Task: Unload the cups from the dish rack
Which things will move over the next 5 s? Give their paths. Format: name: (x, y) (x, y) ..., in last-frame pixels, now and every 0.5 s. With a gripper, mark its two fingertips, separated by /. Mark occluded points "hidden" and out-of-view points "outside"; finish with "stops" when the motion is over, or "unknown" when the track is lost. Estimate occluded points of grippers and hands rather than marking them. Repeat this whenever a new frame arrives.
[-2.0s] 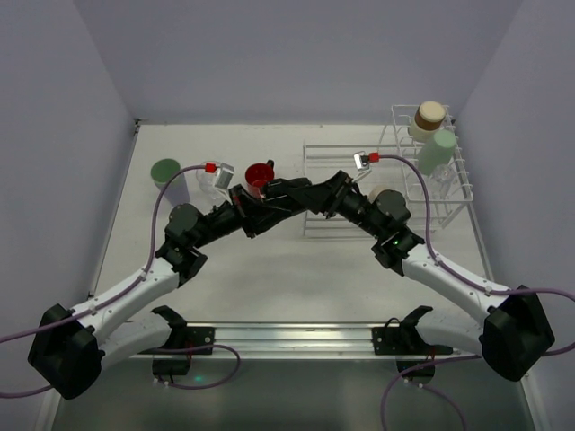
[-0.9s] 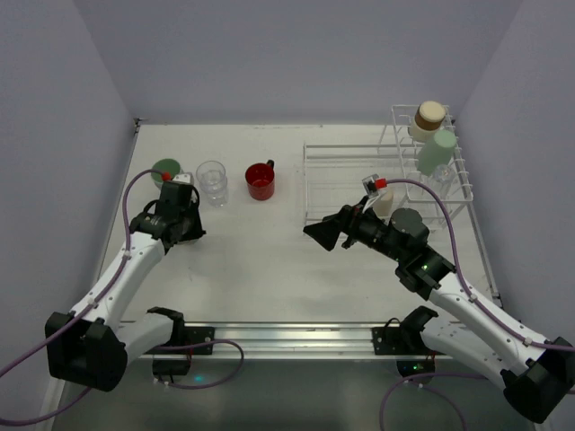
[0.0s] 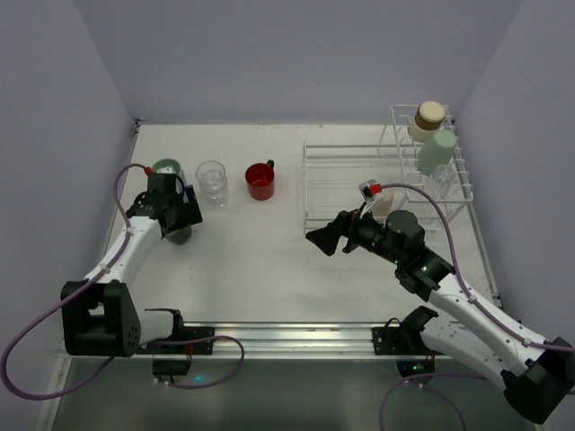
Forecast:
beige plastic cup: (377, 205) (377, 205) (377, 205) (377, 205) (377, 205) (375, 202) (361, 178) (320, 180) (299, 189) (291, 188) (255, 185)
robot's left gripper: (168, 227)/(196, 219) (170, 210)/(200, 203) (264, 198)/(288, 209) (348, 178)/(370, 196) (375, 177)/(396, 195) (374, 187)/(392, 202) (360, 171)/(378, 184) (290, 149)/(304, 154) (288, 173)/(293, 180) (282, 177)/(289, 186) (159, 180)/(193, 183)
robot's right gripper: (308, 234)/(326, 226) (308, 227)/(327, 221) (364, 195)/(376, 187) (399, 215)/(409, 205) (392, 223)/(402, 213) (389, 227)/(399, 217) (374, 224)/(390, 212) (345, 216)/(354, 208) (318, 205)/(322, 199) (296, 204)/(296, 203) (250, 193)/(251, 193)

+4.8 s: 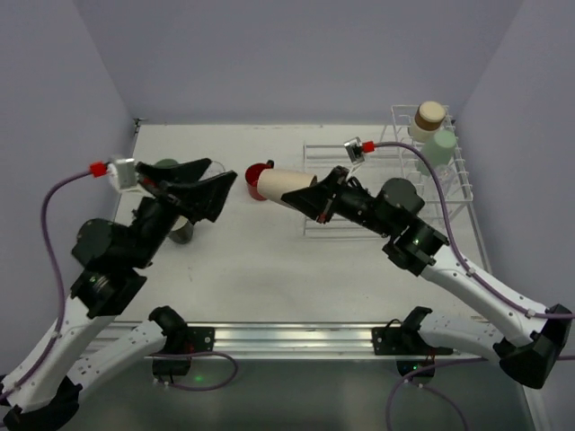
beige plastic cup: (286, 187) (239, 193) (226, 215) stops
small clear glass: (440, 182) (440, 182) (440, 182) (440, 182) (440, 182) (440, 182) (440, 182) (440, 182) hidden (420, 185) (345, 201)
robot's left gripper: (210, 158)/(235, 170) (166, 211)/(202, 211) (127, 221)/(161, 214) (136, 214)/(172, 209) (137, 213)/(173, 208) (145, 211)/(180, 208) (161, 207)/(196, 212) (163, 211)/(197, 219) (164, 211)/(197, 219) (172, 210)/(204, 220) (251, 216)/(267, 232)
robot's right gripper: (283, 197)/(284, 196) (221, 206)/(222, 206) (221, 227)/(222, 226) (223, 230)/(225, 228) (210, 227)/(223, 216) (260, 174)/(288, 156) (431, 160)/(460, 173) (430, 169)/(458, 183) (431, 169)/(449, 177) (435, 165)/(453, 173) (326, 193)/(337, 190)

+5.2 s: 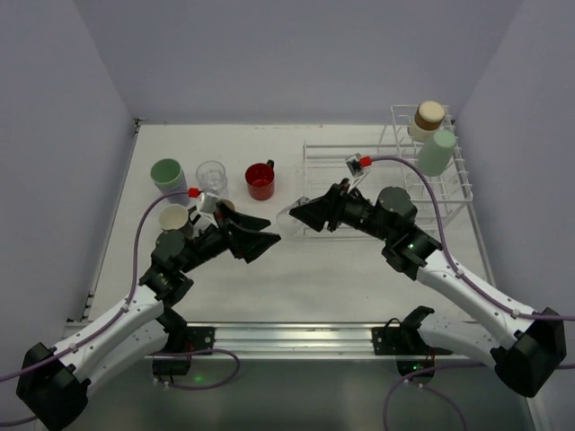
small clear glass: (293, 216) (282, 213) (271, 205) hidden hidden hidden (262, 222) stops
robot's left gripper: (270, 221)/(279, 235) (284, 229)/(284, 230) (270, 209)/(270, 210) (268, 223)/(269, 223) (271, 229)/(271, 229) (266, 229)/(271, 232) (261, 220)/(274, 228) (237, 182)/(270, 194) (227, 208)/(258, 223) stops
robot's right gripper: (292, 211)/(300, 206) (281, 216)/(284, 211) (293, 230)/(308, 221) (325, 237)/(346, 224) (336, 235)/(358, 222) (337, 237)/(360, 224) (337, 236)/(359, 223) (373, 180)/(407, 177) (434, 136)/(472, 151) (425, 136)/(459, 149) (429, 135)/(454, 145)

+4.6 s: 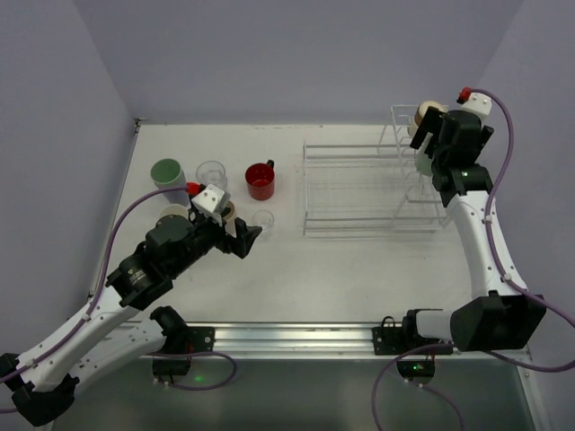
light green cup: (437, 153) (437, 151) (386, 166) (331, 189) (304, 202) (284, 201) hidden (220, 192) (221, 200) (221, 206) (221, 208)
robot's left gripper: (231, 209)/(260, 227) (230, 208)/(259, 226) (259, 211)/(280, 230) (293, 213)/(300, 231) (298, 211)/(300, 222) (272, 185)/(273, 186) (232, 185)/(234, 186) (228, 198)/(229, 198) (231, 210)/(233, 210) (228, 211)/(235, 213) (221, 186)/(242, 191)
robot's right gripper: (425, 134)/(459, 146) (434, 133)/(459, 143) (388, 148)/(408, 151) (329, 180)/(336, 173) (304, 205)/(307, 197) (303, 217)/(313, 205) (307, 222)/(325, 210) (307, 223)/(327, 210) stops

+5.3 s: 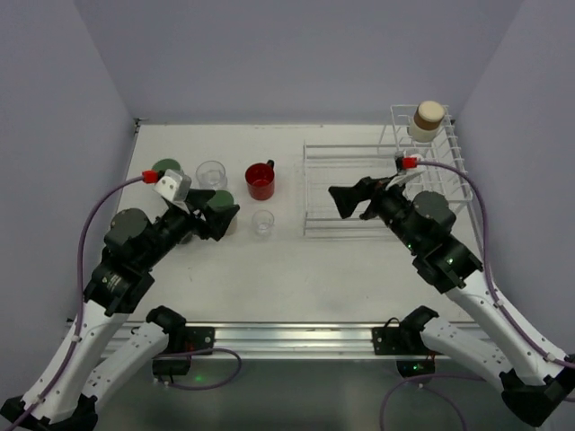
cream cup with brown band: (427, 121) (427, 121) (427, 121) (427, 121) (392, 129) (319, 195) (284, 214) (258, 223) (253, 256) (254, 261) (254, 261)
robot's left gripper: (216, 191)/(238, 204) (230, 216)/(249, 235) (239, 222)/(257, 241) (239, 220)/(257, 238) (247, 216)/(264, 231) (279, 215)/(286, 228) (291, 224)/(291, 225) (260, 230)/(261, 230) (253, 272)/(255, 273) (256, 266)/(265, 273) (253, 235)/(280, 253)
robot's right gripper: (331, 188)/(358, 182) (410, 107)/(445, 120) (411, 109)/(443, 119) (419, 106)/(443, 113) (407, 96)/(431, 104) (300, 206)/(308, 202) (287, 208)/(291, 204) (298, 232)/(314, 222) (331, 232)/(353, 222) (335, 235)/(359, 226) (342, 232)/(366, 224)

